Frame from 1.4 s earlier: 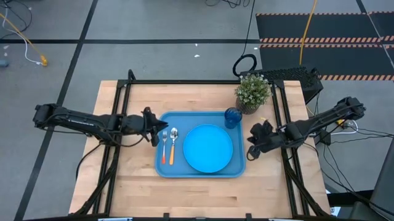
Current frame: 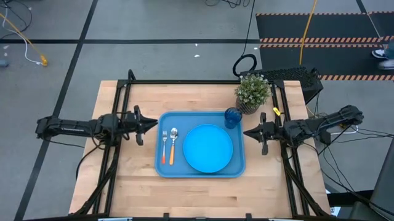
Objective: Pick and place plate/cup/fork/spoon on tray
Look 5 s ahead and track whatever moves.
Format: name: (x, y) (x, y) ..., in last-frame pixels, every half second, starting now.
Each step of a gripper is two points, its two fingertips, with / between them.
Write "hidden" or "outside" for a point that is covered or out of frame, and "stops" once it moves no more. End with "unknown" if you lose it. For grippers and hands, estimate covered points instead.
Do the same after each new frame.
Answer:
robot's left gripper: (158, 121)/(158, 123) (158, 121)/(159, 123) (157, 122)/(158, 124) (153, 124)/(153, 124) (153, 128)/(153, 129) stops
robot's right gripper: (244, 133)/(244, 133) (243, 133)/(243, 133) (246, 135)/(246, 135) (249, 136)/(249, 136) (248, 137)/(248, 137) (249, 141)/(249, 141) (248, 143)/(248, 143) (246, 137)/(246, 137) stops

